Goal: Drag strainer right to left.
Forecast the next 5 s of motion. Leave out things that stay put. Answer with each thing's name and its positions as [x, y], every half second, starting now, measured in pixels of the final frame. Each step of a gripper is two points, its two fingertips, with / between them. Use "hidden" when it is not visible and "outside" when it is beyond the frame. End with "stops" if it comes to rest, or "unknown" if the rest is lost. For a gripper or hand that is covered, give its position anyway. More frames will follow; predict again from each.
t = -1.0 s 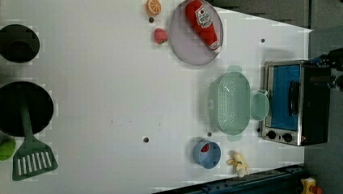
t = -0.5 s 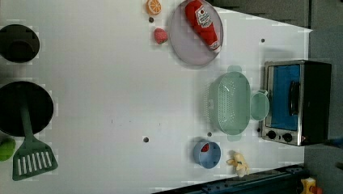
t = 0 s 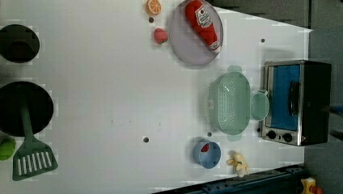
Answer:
green oval strainer: [230, 103] [230, 103] [230, 103] [230, 103] [223, 102] [212, 103] [195, 108] [182, 106] [169, 102] [157, 99] [143, 100]
black robot gripper: [322, 109]/[329, 135] [252, 96]/[261, 118] [229, 93]/[235, 114] [218, 90]/[219, 112] [211, 93]/[215, 112] [200, 94]/[204, 115] [181, 98]/[182, 121] [166, 93]/[167, 119] [152, 88]/[152, 115] [138, 83]/[138, 112] [123, 86]/[124, 114]

